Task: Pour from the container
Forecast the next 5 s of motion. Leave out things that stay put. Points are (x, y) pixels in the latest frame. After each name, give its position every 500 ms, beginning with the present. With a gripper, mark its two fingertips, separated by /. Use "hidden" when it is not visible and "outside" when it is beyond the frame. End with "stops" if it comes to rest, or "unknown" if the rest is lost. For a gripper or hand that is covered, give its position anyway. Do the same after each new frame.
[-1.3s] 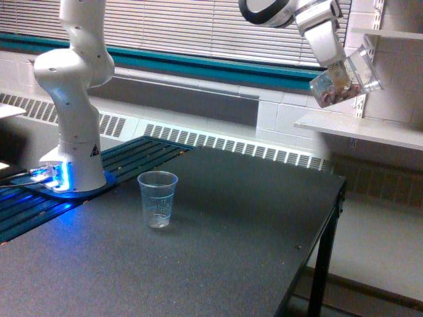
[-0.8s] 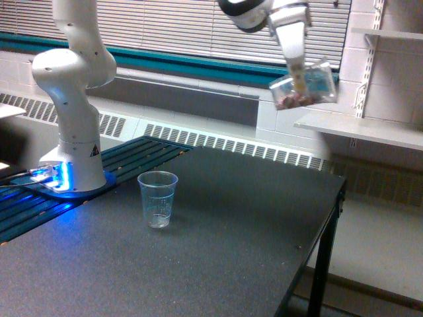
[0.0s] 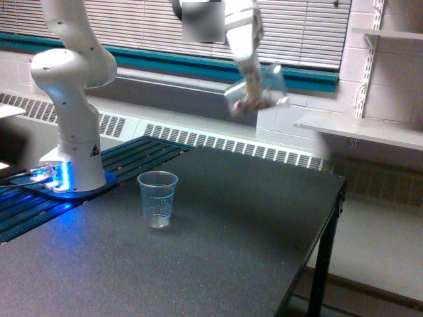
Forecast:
clear plastic container: (256, 91) (229, 112) (201, 134) (177, 149) (165, 140) (153, 136) (143, 135) (133, 135) (129, 136) (133, 136) (129, 133)
pink wrapped candy: (267, 103) (240, 124) (213, 146) (190, 162) (179, 154) (167, 151) (157, 151) (149, 152) (149, 154) (160, 162) (189, 204)
pink wrapped candy: (258, 104) (229, 125) (199, 146) (174, 161) (162, 152) (151, 148) (142, 147) (132, 147) (129, 147) (142, 149) (171, 194)
pink wrapped candy: (252, 103) (223, 123) (195, 143) (171, 157) (159, 148) (147, 144) (137, 142) (127, 142) (124, 142) (133, 144) (156, 184)
pink wrapped candy: (249, 107) (221, 127) (193, 147) (168, 161) (156, 152) (144, 147) (134, 146) (124, 146) (121, 145) (129, 145) (150, 189)
pink wrapped candy: (245, 102) (216, 122) (188, 142) (164, 157) (152, 148) (140, 143) (131, 141) (121, 140) (117, 140) (125, 140) (133, 143)
pink wrapped candy: (242, 107) (214, 126) (185, 146) (161, 159) (149, 150) (137, 146) (128, 144) (117, 143) (113, 142) (120, 142) (128, 143)
pink wrapped candy: (239, 104) (211, 123) (183, 142) (159, 155) (147, 146) (134, 142) (125, 139) (115, 139) (111, 138) (117, 139) (122, 141)
pink wrapped candy: (236, 110) (208, 128) (180, 145) (156, 158) (144, 149) (131, 143) (122, 141) (112, 140) (108, 139) (113, 138) (116, 139)
gripper: (255, 102)/(256, 102) (210, 150)/(211, 150) (179, 168)/(180, 168) (177, 155)/(178, 155) (165, 146)/(166, 146) (152, 143)/(153, 143) (144, 141)/(145, 141) (133, 141)/(134, 141) (128, 140)/(128, 141) (135, 139)/(135, 140) (131, 137)/(131, 138)

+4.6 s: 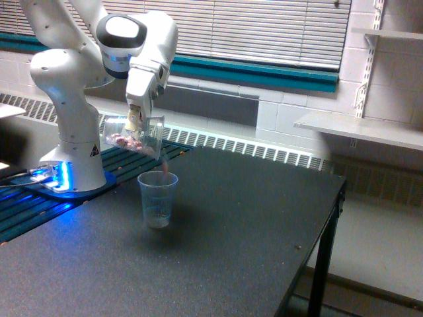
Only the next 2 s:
clear plastic container: (135, 135) (127, 133) (123, 131) stops
pink wrapped candy: (165, 168) (196, 213) (215, 240) (218, 241) (219, 240)
pink wrapped candy: (148, 151) (177, 205) (195, 241) (197, 244) (198, 244)
pink wrapped candy: (137, 145) (161, 194) (175, 223) stops
pink wrapped candy: (132, 145) (154, 200) (164, 233) (159, 234) (157, 234)
pink wrapped candy: (128, 140) (134, 144) (156, 184) (189, 250) (204, 269)
pink wrapped candy: (122, 142) (129, 144) (147, 180) (158, 243) (138, 260)
pink wrapped candy: (119, 139) (123, 142) (148, 177) (193, 236) (219, 252)
pink wrapped candy: (115, 137) (116, 139) (132, 148) (165, 183) (187, 228)
gripper: (135, 139)/(135, 140) (129, 136)/(129, 138) (124, 135)/(124, 136) stops

